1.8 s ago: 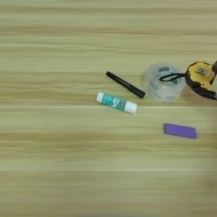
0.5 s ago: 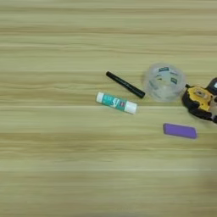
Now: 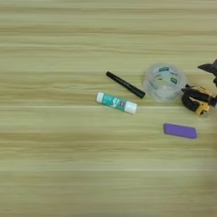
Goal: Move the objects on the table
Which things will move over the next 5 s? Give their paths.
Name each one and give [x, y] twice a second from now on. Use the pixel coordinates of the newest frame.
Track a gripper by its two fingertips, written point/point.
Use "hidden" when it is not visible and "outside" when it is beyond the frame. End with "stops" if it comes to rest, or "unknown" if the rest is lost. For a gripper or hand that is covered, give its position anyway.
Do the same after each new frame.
purple eraser: [180, 131] [180, 131] [180, 131] [180, 131] [180, 131] [180, 131] [180, 131] [179, 130] [167, 124] [148, 116] [131, 112]
black two-finger gripper: [198, 67]/[181, 90] [180, 60]/[168, 90] [173, 76]/[166, 110] [169, 94]/[167, 128] [171, 104]/[169, 132] [173, 113]/[172, 136] [174, 122]/[174, 141] [174, 123]/[172, 136] [162, 118]/[160, 129] [143, 109]/[141, 121] [126, 105]/[124, 117]

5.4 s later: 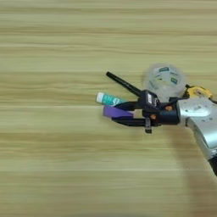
purple eraser: [118, 114] [111, 131] stops
black two-finger gripper: [114, 106]/[112, 119] [105, 124]/[105, 137] [102, 122]/[101, 140] [104, 96]/[97, 117] [105, 70]/[93, 95] [108, 65]/[93, 89] [110, 73]/[96, 96] [113, 82]/[99, 102] [113, 87]/[101, 104] [111, 89]/[102, 102] [108, 92]/[104, 102]

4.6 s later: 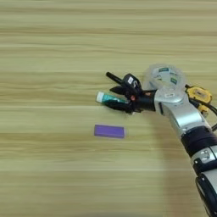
purple eraser: [110, 131] [110, 131] [110, 131] [110, 133] [109, 139] [107, 144] stops
teal and white glue stick: [117, 103] [117, 103] [118, 102] [131, 120] [136, 130] [137, 133] [138, 136] [138, 140] [138, 140] [138, 139] [138, 138]
black two-finger gripper: [110, 90]/[103, 102] [108, 93]/[104, 102] [108, 94]/[105, 103] [118, 112]/[117, 123] [122, 122]/[123, 135] [121, 122]/[121, 139] [120, 108]/[117, 133] [123, 71]/[111, 94] [124, 48]/[105, 66] [125, 54]/[104, 67] [127, 65]/[105, 74]

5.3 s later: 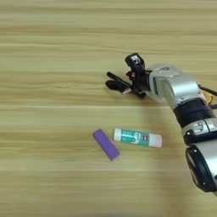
black marker pen: [126, 85] [126, 85] [126, 85] [117, 93] [114, 99] [115, 109] [114, 116] [113, 118] stops
black two-finger gripper: [126, 74]/[105, 83] [127, 77]/[107, 88] [123, 79]/[108, 88] [112, 85]/[105, 92] [109, 91]/[105, 97] [107, 103]/[105, 109] [106, 109]/[104, 116] [105, 111]/[103, 120] [104, 99]/[100, 113] [107, 74]/[98, 93] [131, 59]/[117, 76]

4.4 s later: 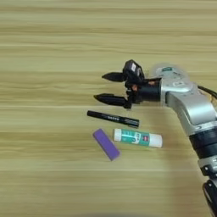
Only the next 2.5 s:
black two-finger gripper: [102, 77]/[94, 97] [126, 62]/[113, 79] [151, 47]/[132, 62] [165, 51]/[145, 65] [163, 67]/[146, 82] [157, 73]/[142, 91]

